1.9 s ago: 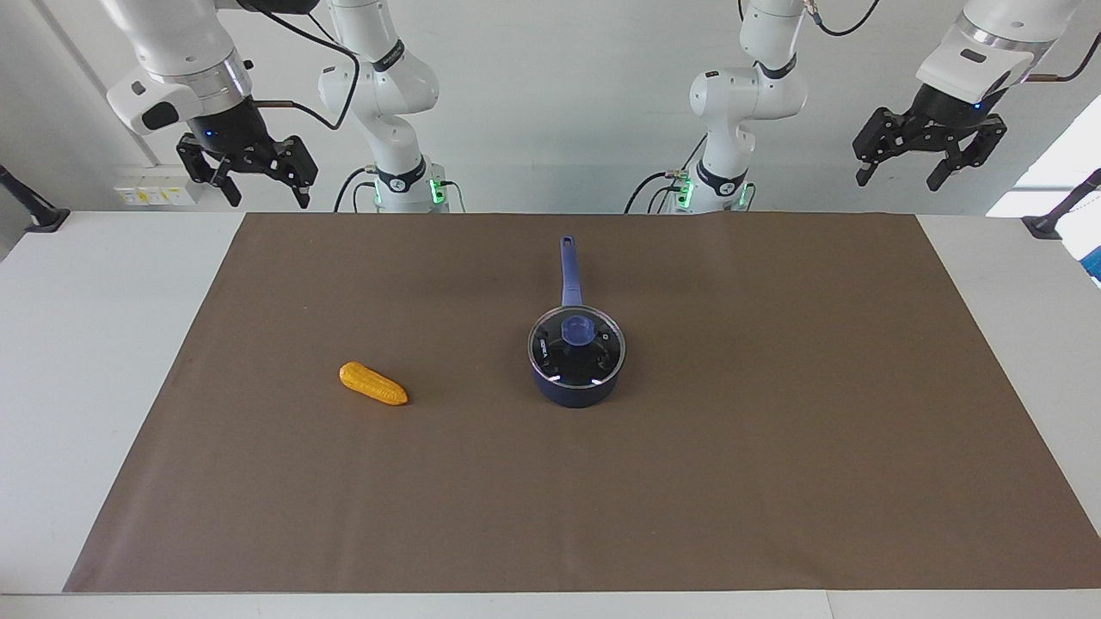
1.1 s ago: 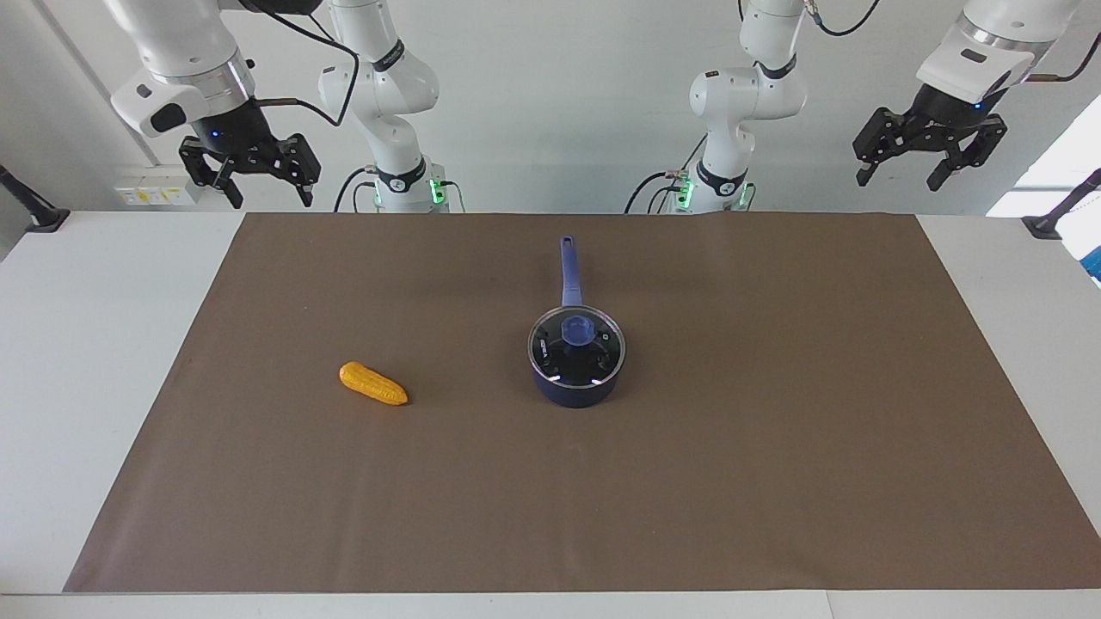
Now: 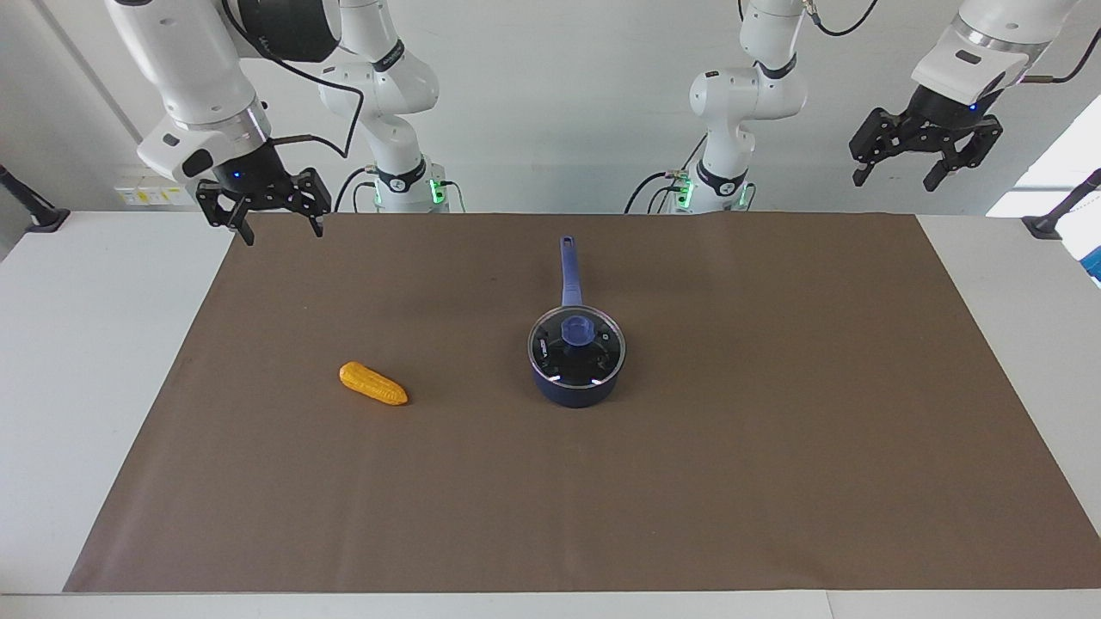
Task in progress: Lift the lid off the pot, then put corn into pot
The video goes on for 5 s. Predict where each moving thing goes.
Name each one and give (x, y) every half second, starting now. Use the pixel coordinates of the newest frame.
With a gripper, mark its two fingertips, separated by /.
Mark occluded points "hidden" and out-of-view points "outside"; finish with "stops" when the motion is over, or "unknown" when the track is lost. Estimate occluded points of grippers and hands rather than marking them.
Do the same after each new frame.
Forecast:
yellow corn cob: (373, 383) (373, 383) (373, 383) (374, 384) (377, 385) (375, 387) (364, 383) (355, 362) (378, 337) (427, 327) (492, 327)
glass lid with blue knob: (576, 344) (576, 344) (576, 344) (576, 344) (576, 344) (576, 344) (576, 344) (577, 344) (593, 344) (656, 355) (732, 374)
robot's left gripper: (864, 180)/(931, 183) (821, 186)/(888, 193) (697, 230)/(758, 238) (597, 273)/(652, 279) (550, 317)/(601, 318) (553, 334)/(603, 335) (562, 339)/(594, 340) (565, 340)/(596, 341) (570, 329)/(602, 329) (627, 338)/(661, 335) (724, 367)/(758, 367)
robot's right gripper: (252, 240)/(316, 232) (296, 327)/(354, 309) (338, 384)/(382, 353) (355, 394)/(386, 358) (357, 397)/(387, 361) (368, 393)/(382, 377) (349, 391)/(369, 379) (341, 356)/(364, 351) (367, 331)/(390, 327) (424, 320)/(447, 318) (484, 322)/(506, 321)

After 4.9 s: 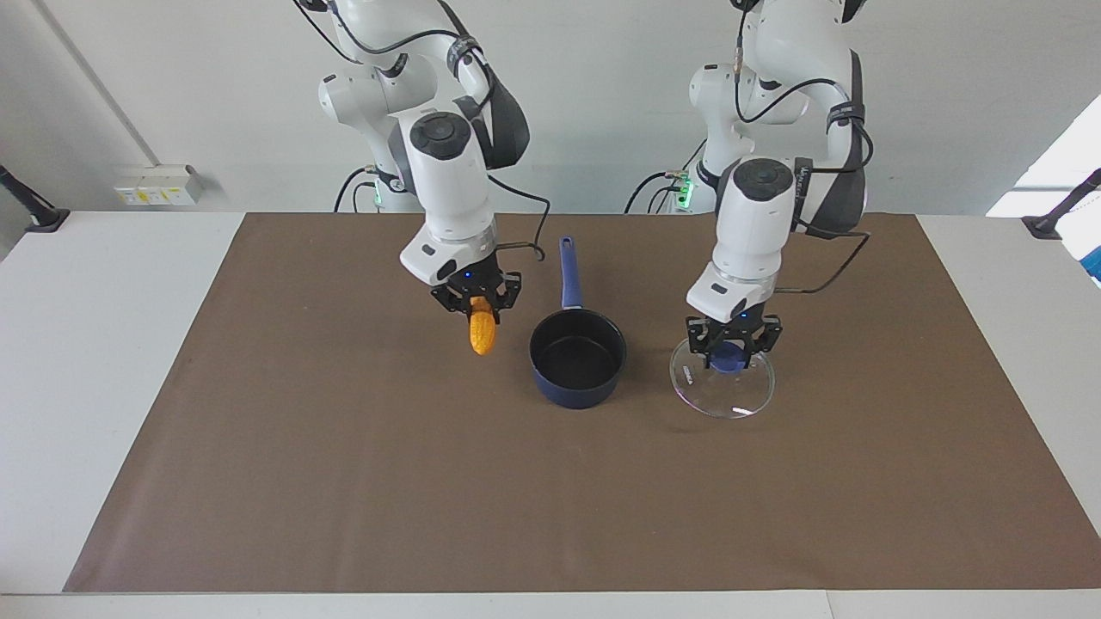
yellow corn cob: (482, 325) (562, 344) (587, 360) (582, 359) (578, 356) (576, 357) (583, 361) stops
glass lid with blue knob: (722, 375) (797, 368) (818, 370) stops
robot's left gripper: (711, 366)/(745, 365) (791, 359)/(825, 364) (816, 363)/(848, 368) (810, 367)/(841, 372) (807, 366)/(838, 372) (805, 365)/(842, 372) (817, 358)/(871, 367) (873, 279)/(939, 288) (895, 222)/(965, 231) (898, 202)/(968, 210) (882, 198)/(952, 208)
robot's right gripper: (473, 322)/(495, 320) (548, 337)/(570, 337) (581, 359)/(602, 359) (570, 355)/(591, 356) (570, 352)/(590, 352) (567, 352)/(587, 352) (576, 358)/(596, 358) (574, 357)/(594, 356) (563, 352)/(611, 350) (525, 330)/(577, 330) (416, 305)/(472, 311)

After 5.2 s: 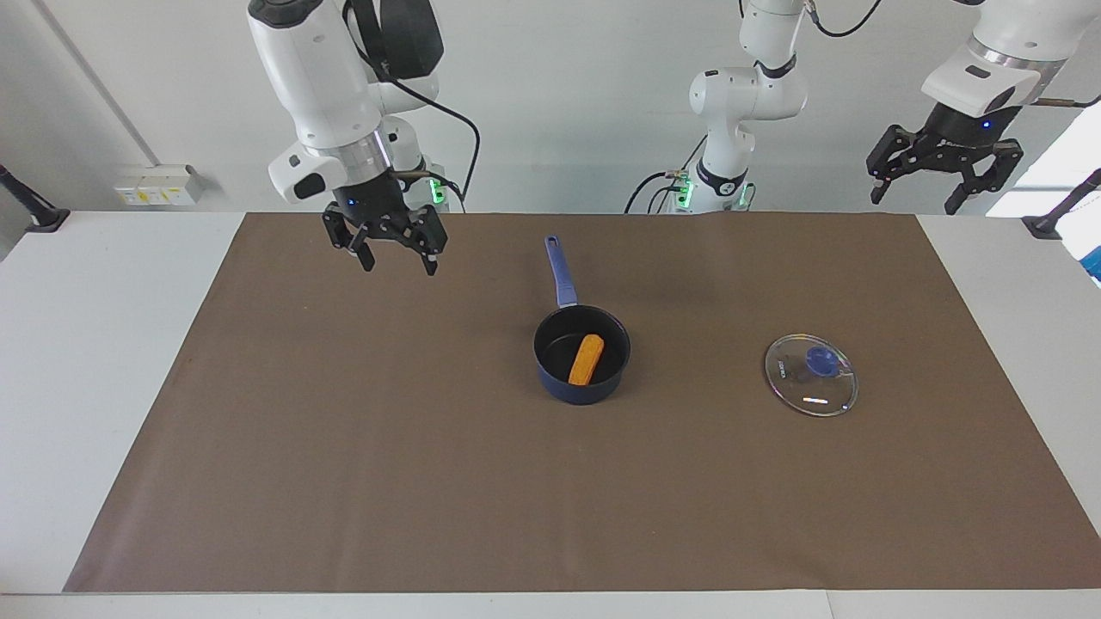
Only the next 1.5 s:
robot's left gripper: (882, 198)/(952, 207) (885, 196)/(954, 203) (877, 190)/(946, 195) (870, 185)/(937, 190)
robot's right gripper: (373, 268)/(431, 272) (331, 224)/(388, 222) (269, 223)/(323, 225) (245, 216)/(302, 219)

